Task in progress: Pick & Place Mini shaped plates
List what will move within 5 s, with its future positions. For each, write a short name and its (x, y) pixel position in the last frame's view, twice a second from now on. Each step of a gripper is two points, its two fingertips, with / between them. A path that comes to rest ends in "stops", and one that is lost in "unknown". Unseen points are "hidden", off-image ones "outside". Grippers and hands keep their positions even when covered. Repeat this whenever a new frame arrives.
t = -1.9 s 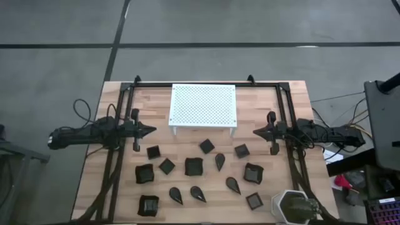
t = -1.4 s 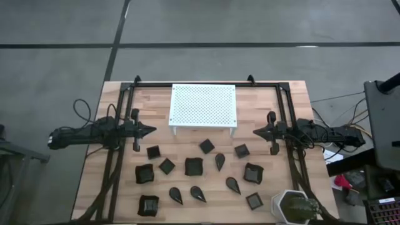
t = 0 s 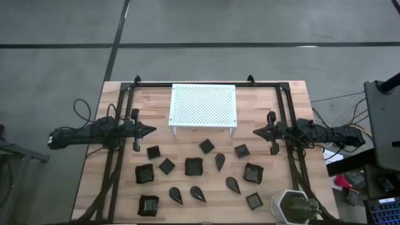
robot's right gripper: (253, 132)/(253, 132) (253, 132)/(253, 132) (257, 127)/(257, 127) (247, 138)/(247, 137) (249, 143)/(250, 142) (249, 147)/(250, 146) (246, 148)/(247, 147) (246, 148)/(247, 147) (243, 150)/(244, 149) stops

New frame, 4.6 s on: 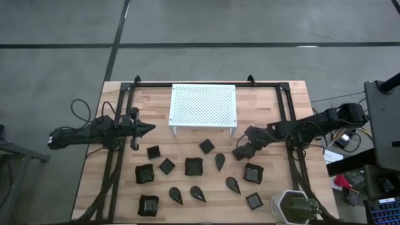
small black square plate: (239, 153) (241, 153) (240, 153) (240, 154) (235, 155) (226, 151) (217, 130) (218, 119) (220, 108) (223, 100) (224, 101)
robot's right gripper: (244, 151)/(245, 150) (243, 152)/(244, 151) (242, 152)/(243, 151) (243, 151)/(243, 151) (238, 153)/(238, 153) (227, 149)/(227, 149) (220, 123)/(220, 123) (225, 108)/(225, 108) (225, 103)/(225, 103) (227, 101)/(227, 101) (228, 100)/(228, 100)

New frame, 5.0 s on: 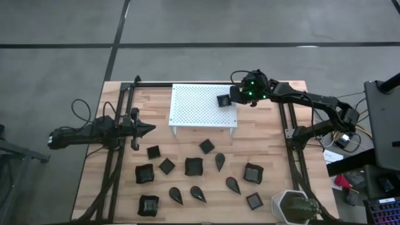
robot's right gripper: (228, 100)/(228, 100) (228, 99)/(229, 100) (230, 97)/(232, 98) (228, 104)/(229, 104) (224, 117)/(224, 116) (223, 138)/(223, 137) (222, 160)/(222, 159) (218, 161)/(219, 160) (217, 157)/(218, 156) (217, 157)/(218, 156) (217, 153)/(218, 152)

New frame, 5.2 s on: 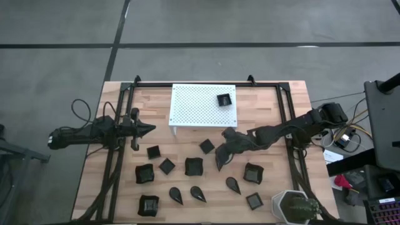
robot's right gripper: (216, 150)/(217, 149) (212, 151)/(216, 148) (212, 146)/(215, 144) (210, 146)/(214, 144) (209, 150)/(212, 148) (211, 156)/(211, 153) stops

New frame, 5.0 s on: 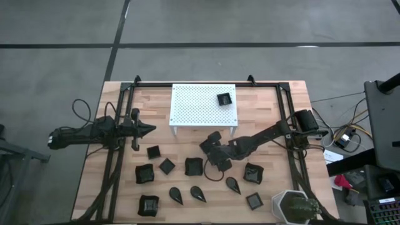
small black square plate: (207, 146) (206, 147) (205, 149) (204, 150) (202, 148) (208, 133) (216, 116) (224, 99) stops
robot's right gripper: (210, 152)/(209, 150) (209, 150)/(209, 150) (205, 153)/(205, 153) (203, 154)/(203, 154) (201, 156)/(201, 156) (211, 135)/(211, 135) (224, 117)/(224, 117) (225, 106)/(225, 106) (225, 102)/(225, 102) stops

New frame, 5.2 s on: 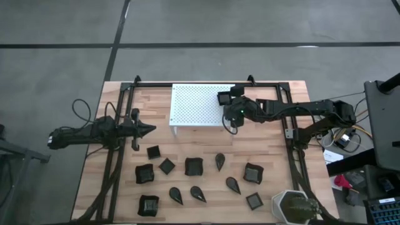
robot's right gripper: (225, 102)/(225, 102) (225, 103)/(225, 103) (226, 103)/(226, 101) (223, 103)/(223, 100) (218, 118)/(218, 115) (217, 141)/(217, 139) (226, 160)/(226, 158) (234, 172)/(233, 170) (238, 176)/(238, 174) (241, 179)/(240, 178) (243, 183)/(242, 181)

